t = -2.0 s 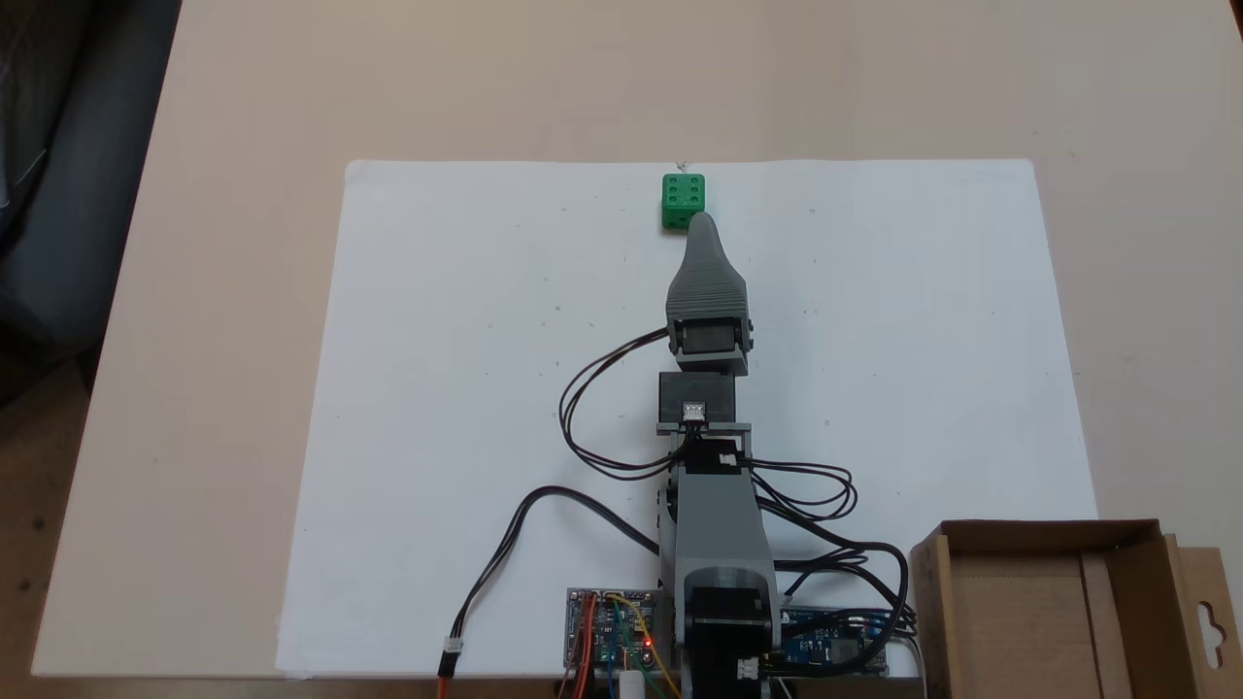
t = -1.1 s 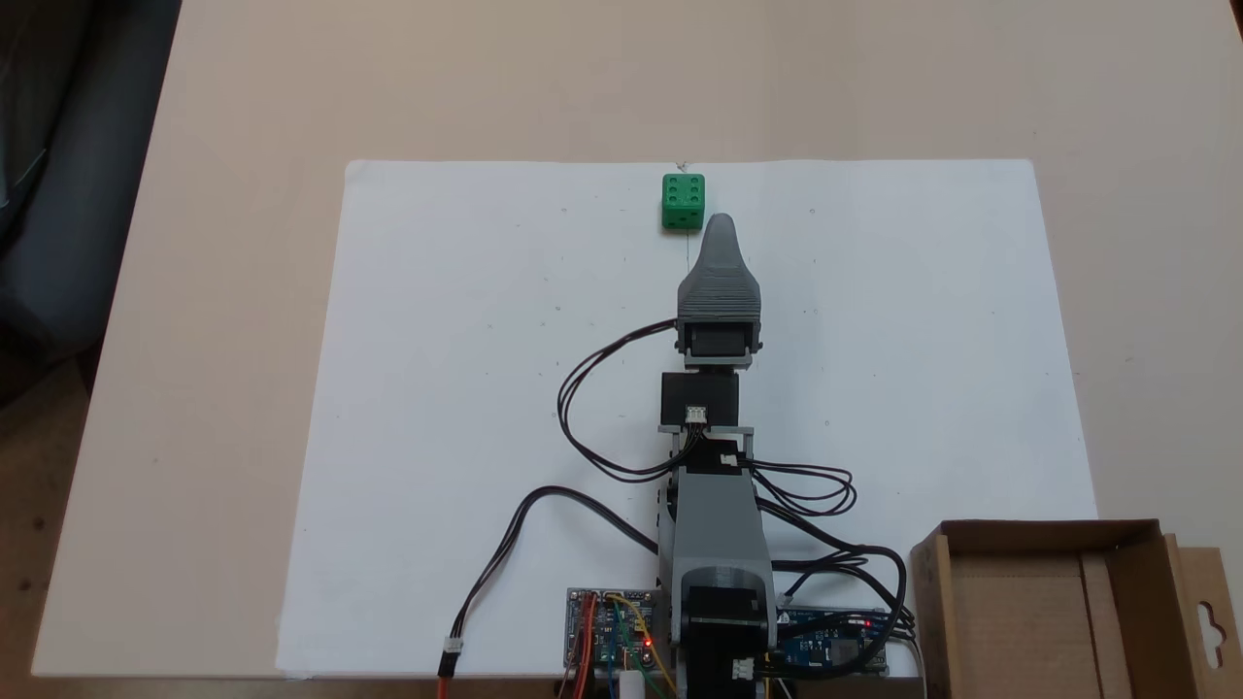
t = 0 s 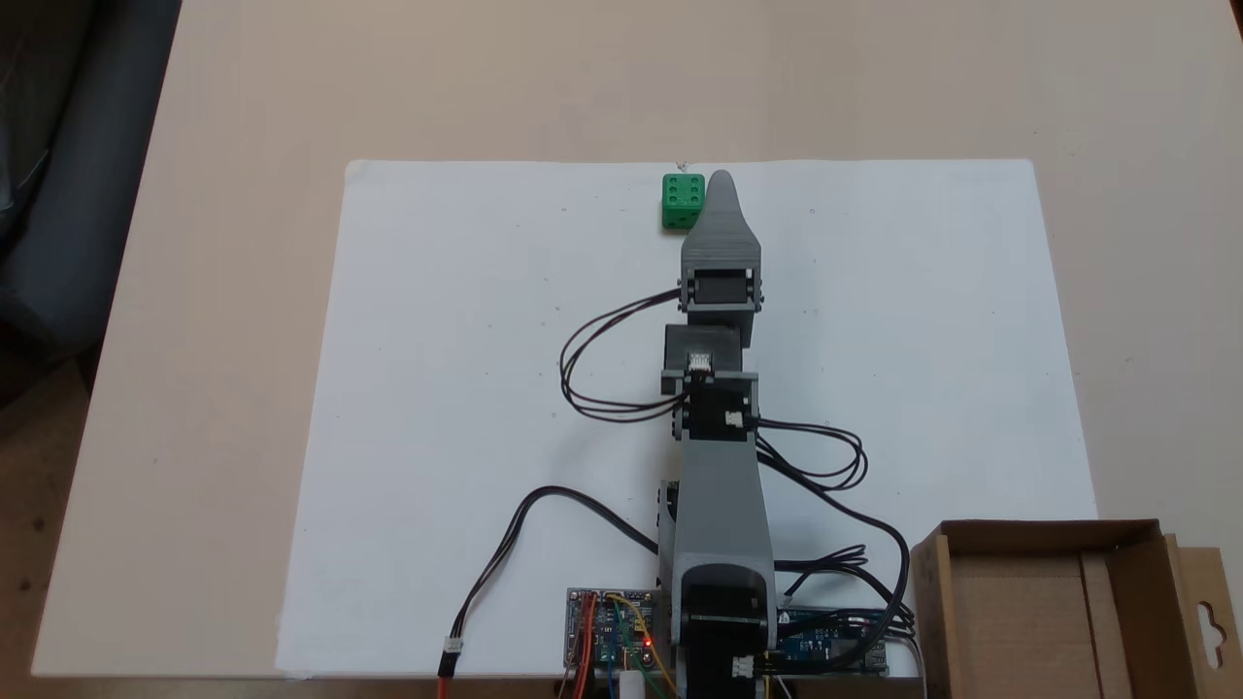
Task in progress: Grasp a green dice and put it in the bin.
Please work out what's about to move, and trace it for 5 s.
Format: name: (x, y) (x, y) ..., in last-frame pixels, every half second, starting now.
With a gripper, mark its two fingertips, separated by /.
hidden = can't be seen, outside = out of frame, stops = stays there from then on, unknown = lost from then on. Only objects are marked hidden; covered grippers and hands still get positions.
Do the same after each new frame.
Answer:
gripper: (721, 151)/(718, 175) outside/(733, 58) outside/(723, 82) (720, 92)/(715, 174) (707, 50)/(699, 130) (684, 24)/(672, 99) (680, 40)/(669, 109) (679, 62)/(668, 126) (678, 79)/(667, 140) (685, 75)/(673, 136) (684, 69)/(672, 130)

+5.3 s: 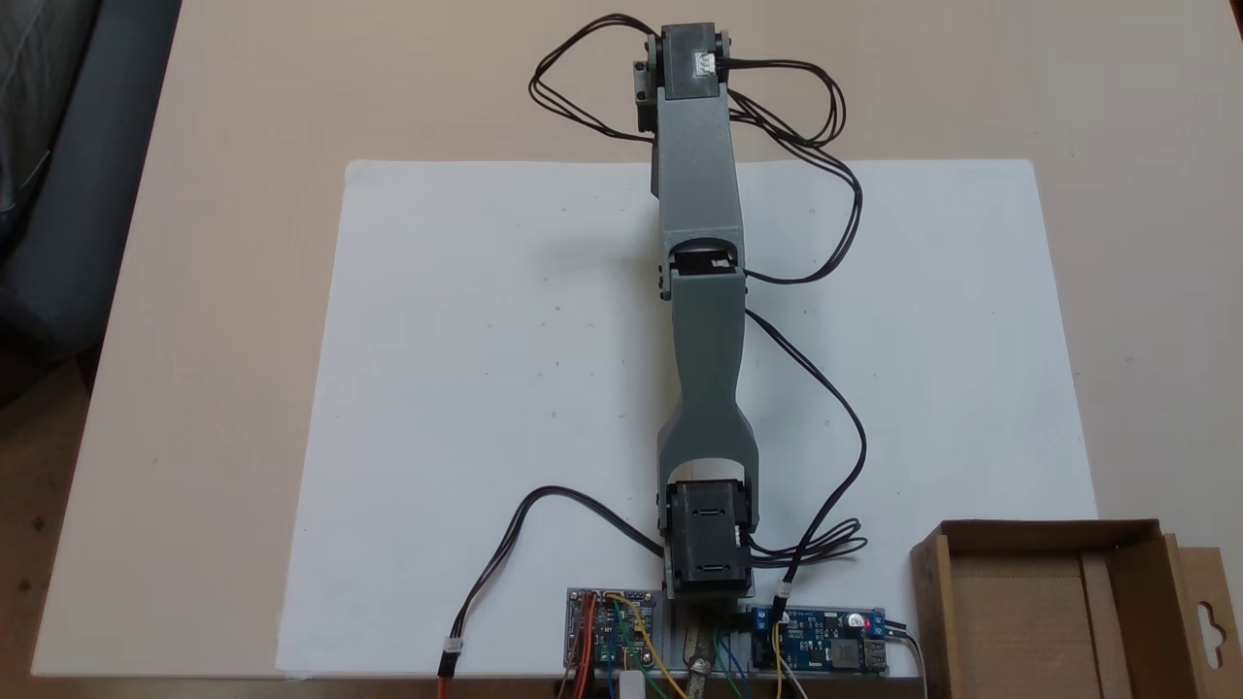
gripper: (683, 71)/(672, 132) (681, 74)/(672, 135) (686, 96)/(676, 153) (685, 112)/(676, 167) (682, 124)/(676, 166) (682, 135)/(677, 164) (733, 67)/(724, 102) (898, 86)/(876, 120) (1147, 264)/(1107, 289) outside/(1220, 532) (1211, 590)/(1164, 602)

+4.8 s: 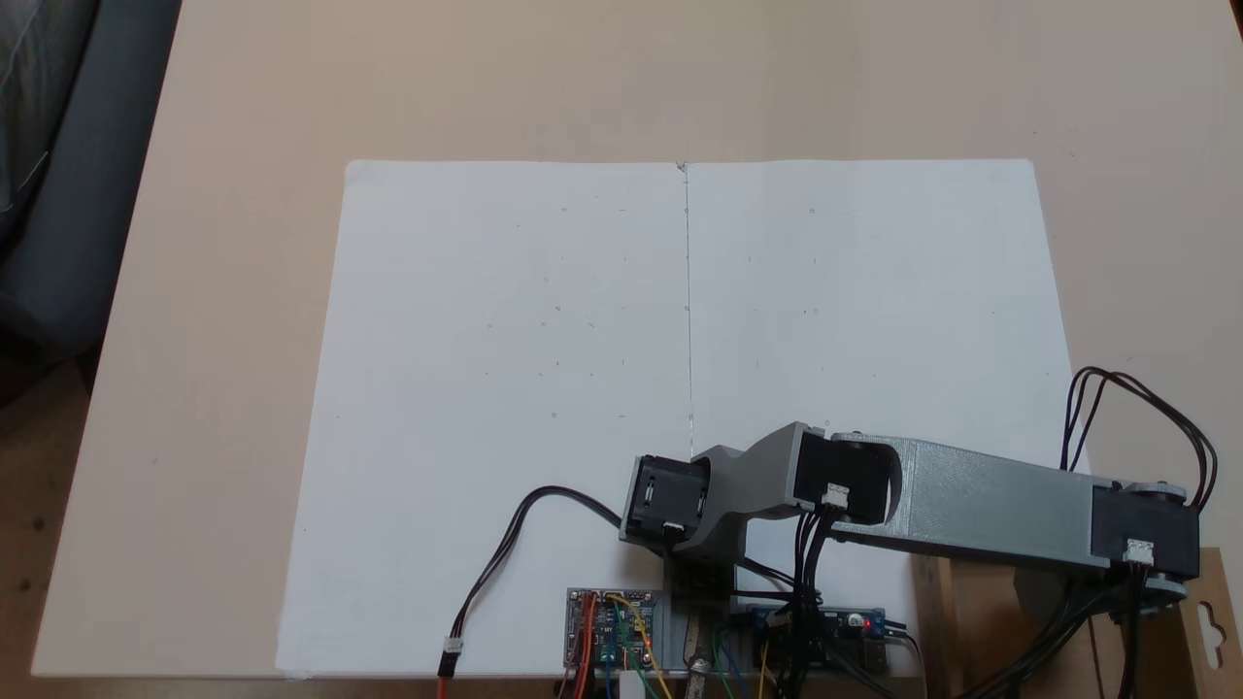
gripper: (1207, 580)/(1160, 591) outside/(1160, 601) (1213, 411)/(1136, 458) (951, 74)/(910, 151) outside/(723, 56) (698, 67)/(703, 140) (745, 64)/(737, 130) (722, 170)/(717, 223) (697, 213)/(693, 245) (707, 225)/(701, 223) (711, 233)/(705, 224)

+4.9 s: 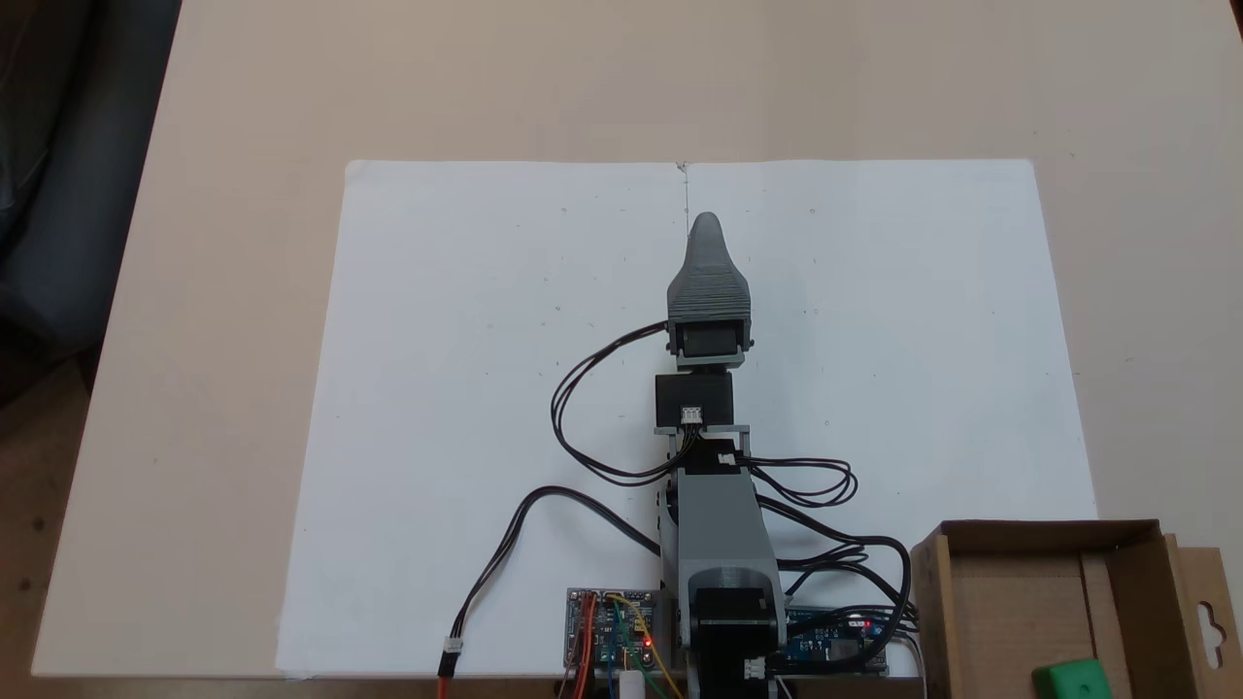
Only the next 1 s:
gripper: (711, 233)/(705, 224) (722, 233)/(718, 224) (734, 233)/(731, 224)

